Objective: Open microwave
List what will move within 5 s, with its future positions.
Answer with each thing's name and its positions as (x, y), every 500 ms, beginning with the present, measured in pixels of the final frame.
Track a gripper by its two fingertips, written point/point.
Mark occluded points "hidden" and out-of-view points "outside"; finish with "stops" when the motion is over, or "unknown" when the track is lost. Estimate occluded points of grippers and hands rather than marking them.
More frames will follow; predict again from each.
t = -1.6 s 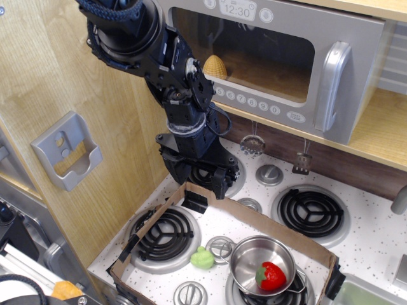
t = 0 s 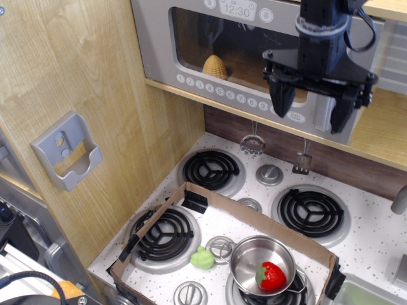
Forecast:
gray microwave door: (254, 64) (254, 64) (254, 64) (253, 65) (249, 69) (246, 74) (245, 75) (245, 75) (245, 75) (241, 77) (203, 95)
black robot gripper: (281, 117)/(335, 133) (293, 105)/(342, 121) (304, 93)/(349, 108) (307, 97)/(337, 106) (279, 130)/(321, 141) (246, 168)/(307, 182) (304, 181)/(355, 196) (378, 171)/(406, 187) (375, 126)/(406, 141) (328, 129)/(382, 145) (269, 156)/(326, 174)

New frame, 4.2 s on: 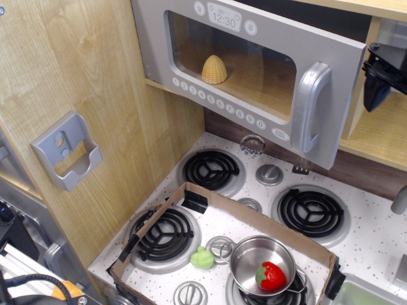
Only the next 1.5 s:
gray microwave door: (245, 75) (231, 82) (184, 104) (148, 121)
black robot gripper: (369, 111)/(406, 126) (303, 141)/(361, 157) (246, 167)/(302, 186) (201, 187)/(254, 208)

